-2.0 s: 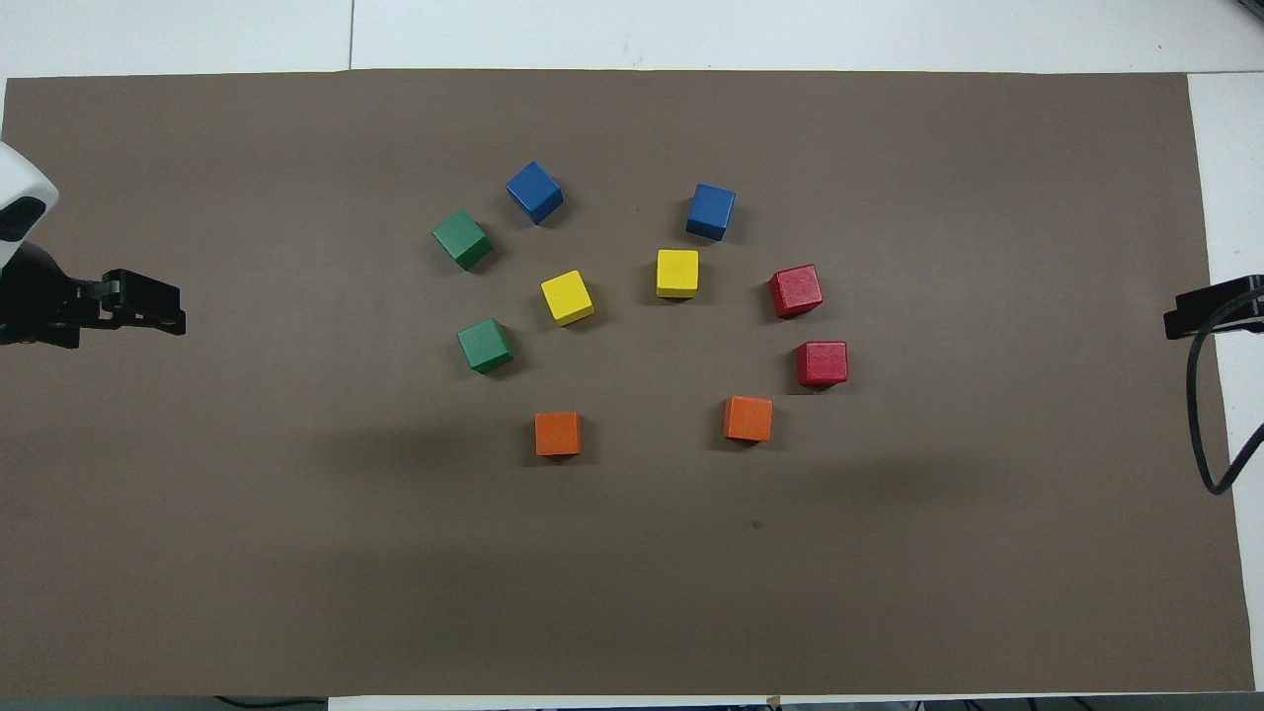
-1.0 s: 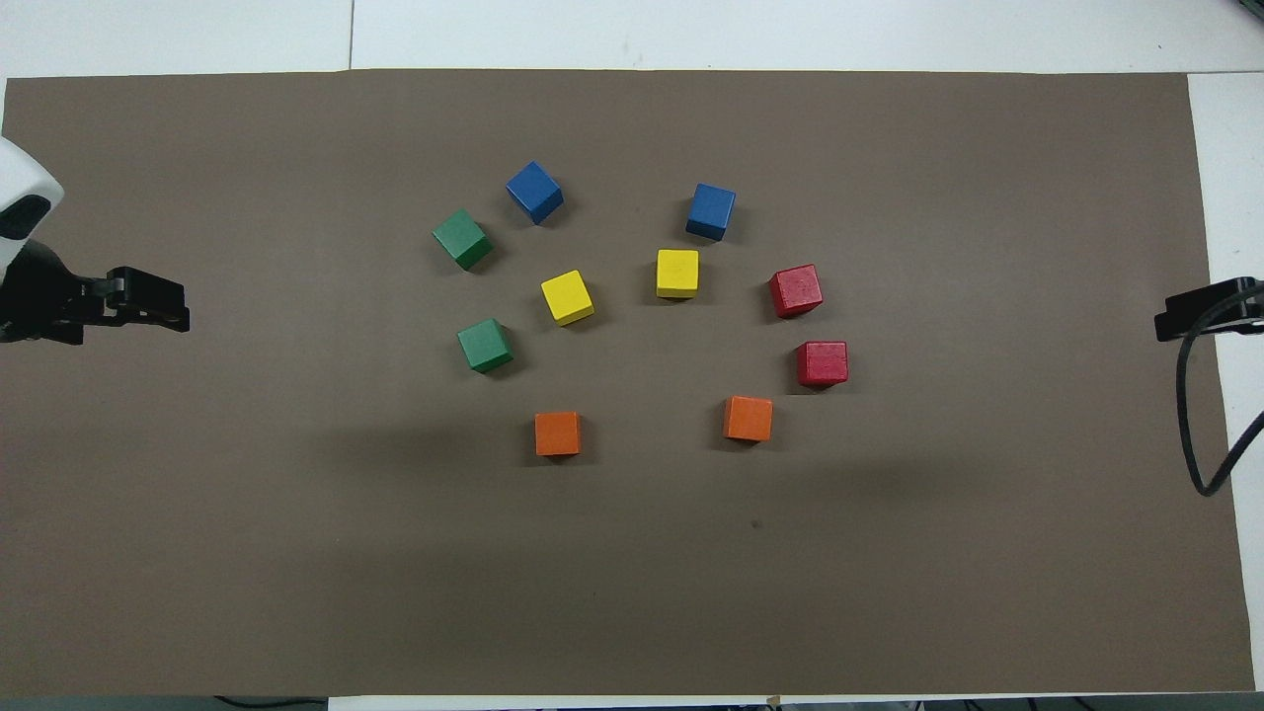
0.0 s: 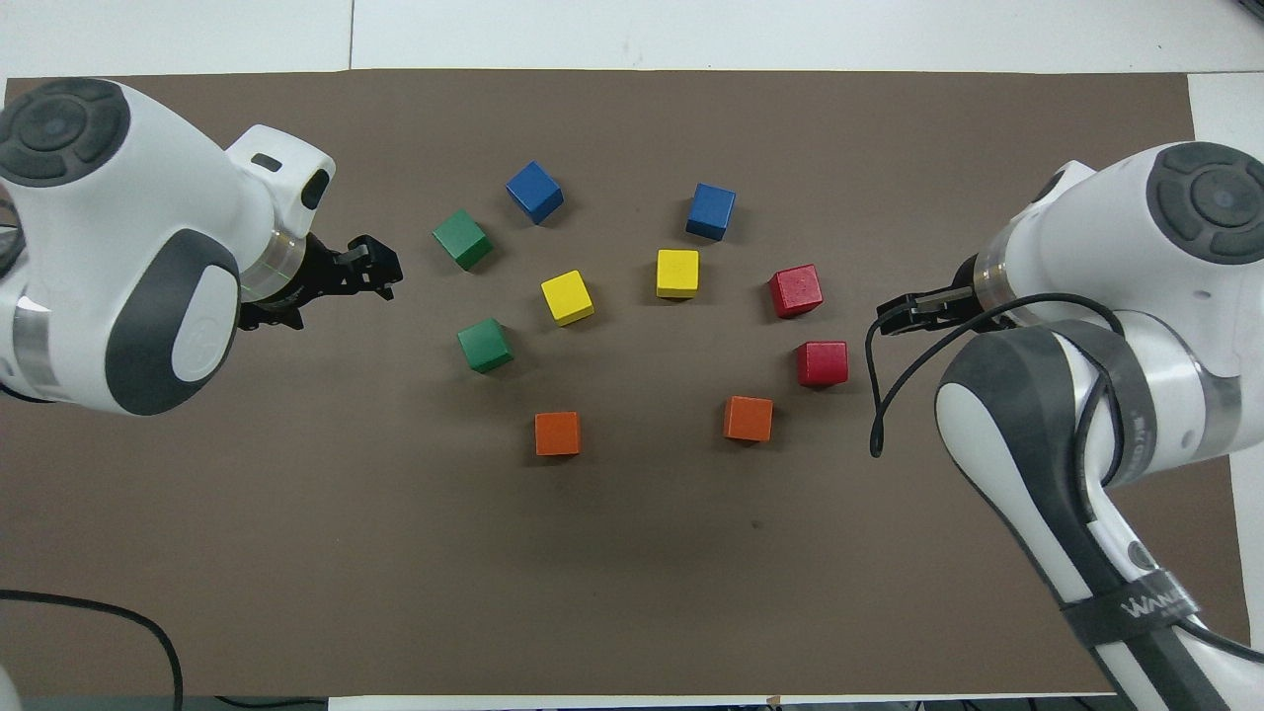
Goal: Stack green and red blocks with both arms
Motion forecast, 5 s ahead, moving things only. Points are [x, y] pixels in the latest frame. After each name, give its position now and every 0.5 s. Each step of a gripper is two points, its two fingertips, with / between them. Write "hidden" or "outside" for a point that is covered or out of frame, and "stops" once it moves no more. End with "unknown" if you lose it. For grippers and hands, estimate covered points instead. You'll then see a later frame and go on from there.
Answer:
green block: [486, 346] [486, 346] [486, 346] [486, 347] [486, 349] [457, 348] [416, 346] [299, 332] [245, 306] stops
red block: [822, 363] [822, 363] [822, 363] [822, 363] [822, 363] [822, 363] [822, 363] [822, 363] [822, 363] [836, 359] [989, 314]
robot's left gripper: [378, 288]/[295, 316] [442, 290]/[373, 324] [498, 308]/[434, 341] [507, 314]/[444, 345] [510, 319]/[448, 349] [504, 328]/[457, 350] [438, 330]/[399, 345] [288, 320]/[245, 326] [266, 294]/[226, 299] stops
robot's right gripper: [983, 310]/[898, 323] [942, 308]/[862, 318] [906, 314]/[829, 318] [890, 320]/[816, 323] [873, 327]/[800, 330] [865, 342]/[794, 344] [864, 353]/[795, 355] [853, 357]/[784, 360] [845, 361]/[788, 363] [845, 359]/[805, 360] [1012, 300]/[969, 303]

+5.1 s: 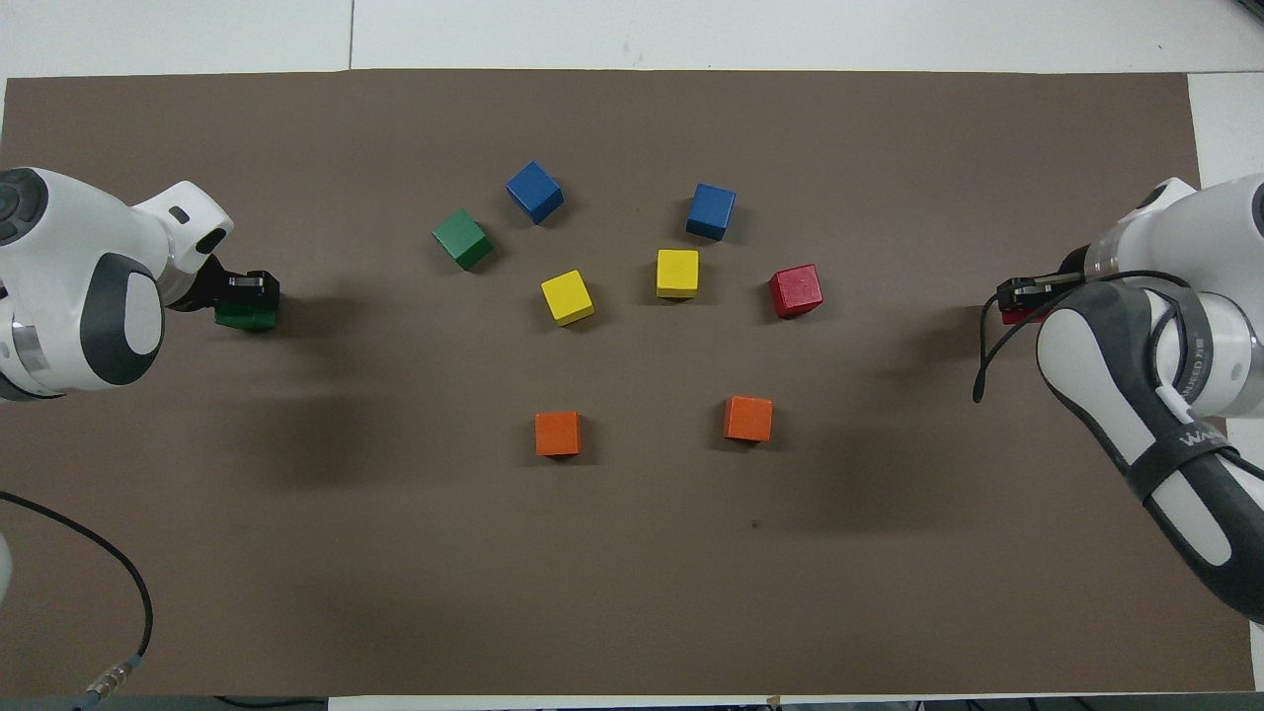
green block: [462, 239] [462, 239] [462, 239] [462, 239] [462, 239] [465, 241] [466, 243] [467, 243] [445, 243] [372, 245] [283, 259]
red block: [1027, 302] [1016, 305] [1003, 313] [997, 320] [997, 320] [997, 320] [997, 320] hidden hidden [1001, 318] [1001, 318]
robot's left gripper: [266, 299]/[226, 301] [270, 283]/[200, 290] [362, 233]/[295, 264] [458, 209]/[398, 250] [475, 196]/[419, 240] [474, 211]/[419, 252] [479, 216]/[425, 257] [482, 216]/[435, 256] [476, 232]/[446, 257] [422, 233]/[385, 256] [267, 266]/[221, 282]
robot's right gripper: [1045, 299]/[1003, 302] [1036, 299]/[995, 303] [1022, 311]/[982, 315] [1018, 317]/[979, 321] [1031, 311]/[973, 316] [1052, 259]/[976, 270] [987, 234]/[908, 248] [887, 248]/[812, 266] [855, 258]/[782, 270] [833, 262]/[762, 273] [833, 262]/[764, 272]

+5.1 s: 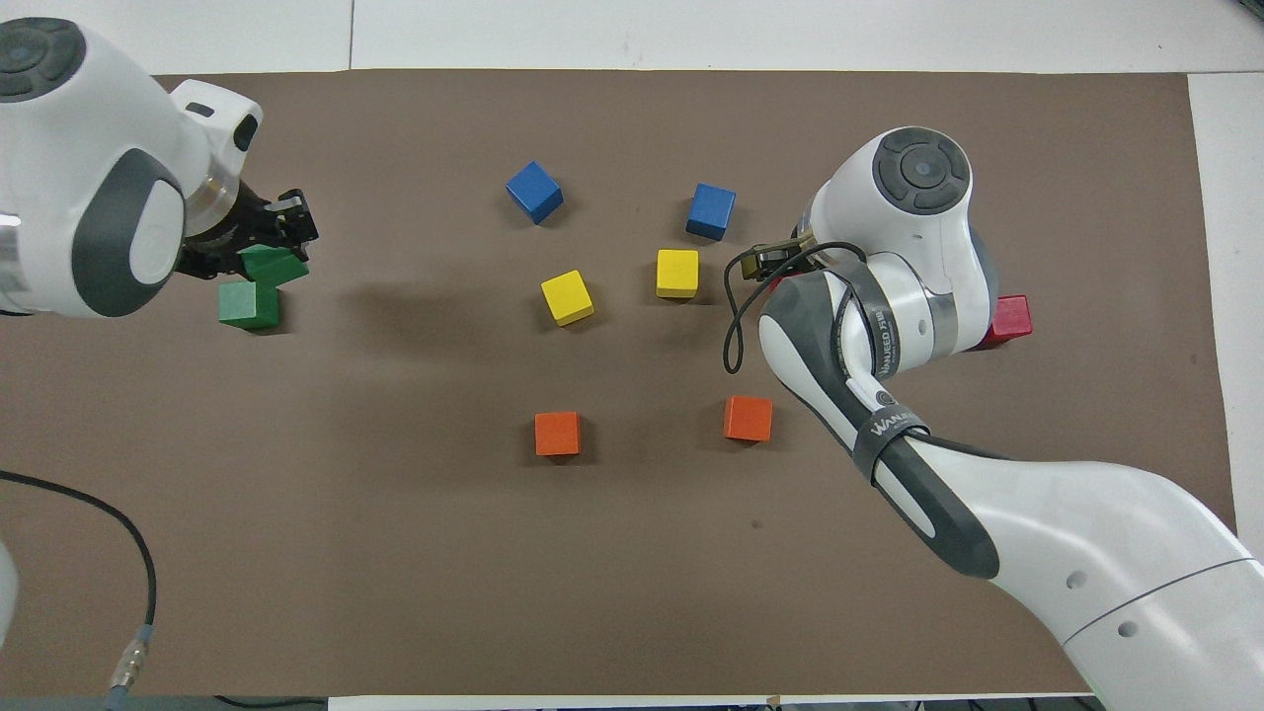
green block: [273, 261] [205, 288] [203, 290] [202, 292] [208, 294] [212, 294] [219, 294] [222, 294] stops
red block: [794, 290] hidden hidden hidden [1017, 233] [1045, 269] [1027, 311] [1018, 315] stops
robot's left gripper: [258, 271]/[212, 286] [233, 284]/[188, 293] [222, 288]/[178, 293] [221, 294]/[177, 299] [229, 293]/[187, 298] [237, 294]/[195, 299] [241, 296]/[200, 301] [243, 295]/[202, 298] [260, 297]/[192, 303] [252, 293]/[181, 299] [201, 315]/[119, 321]
robot's right gripper: [831, 263]/[763, 273] [827, 279]/[761, 289] [817, 292]/[768, 299] [830, 271]/[790, 274] [1001, 231]/[955, 235] [1075, 274]/[1030, 278] [1047, 311]/[1005, 315] [1037, 319]/[995, 323] stops

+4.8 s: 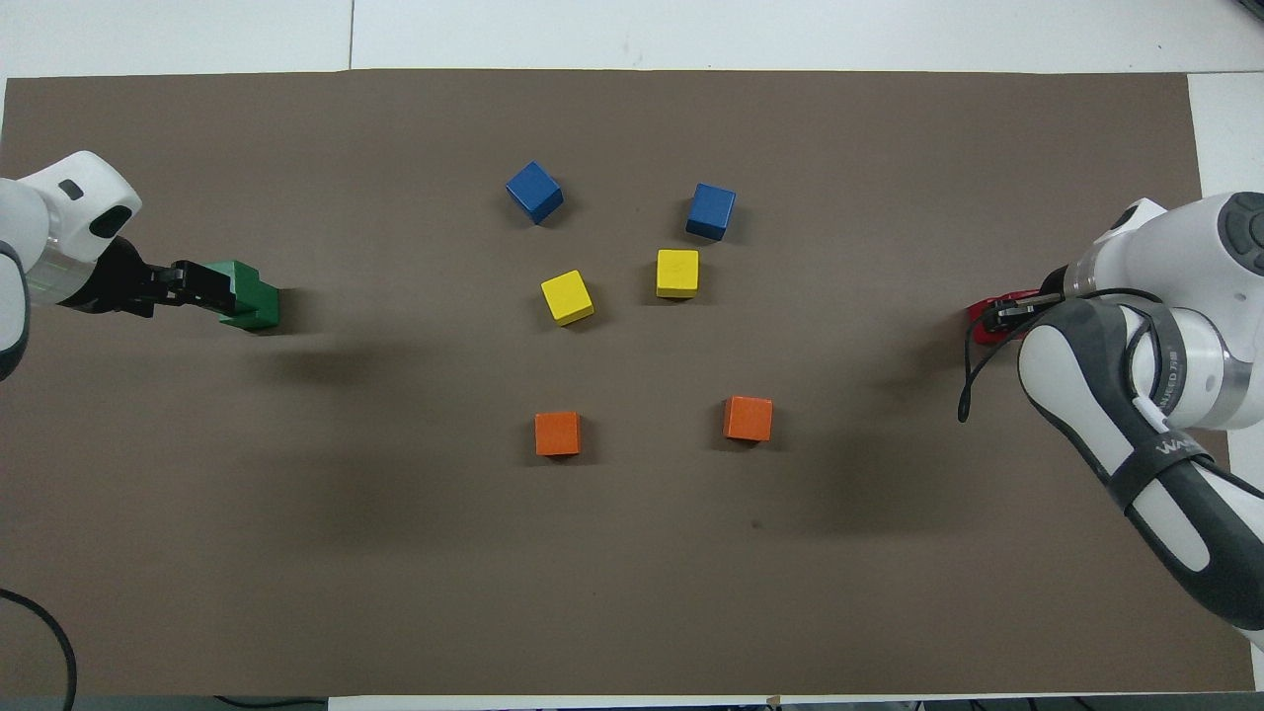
robot's left gripper: [228, 298]/[153, 303] [163, 339]/[72, 347] [153, 340]/[60, 349] [188, 324]/[92, 337] [179, 321]/[83, 336] [170, 318]/[73, 333] [200, 320]/[103, 331] [200, 318]/[103, 328] stops
robot's right gripper: [1035, 318]/[994, 323] [1036, 319]/[995, 323] [1037, 319]/[995, 323] [1054, 319]/[984, 326] [1055, 319]/[983, 326] [1057, 319]/[986, 326] [1066, 320]/[994, 326] [1068, 297]/[994, 305] [1103, 262]/[1021, 272] [1166, 276]/[1071, 288] [1235, 294]/[1129, 306]

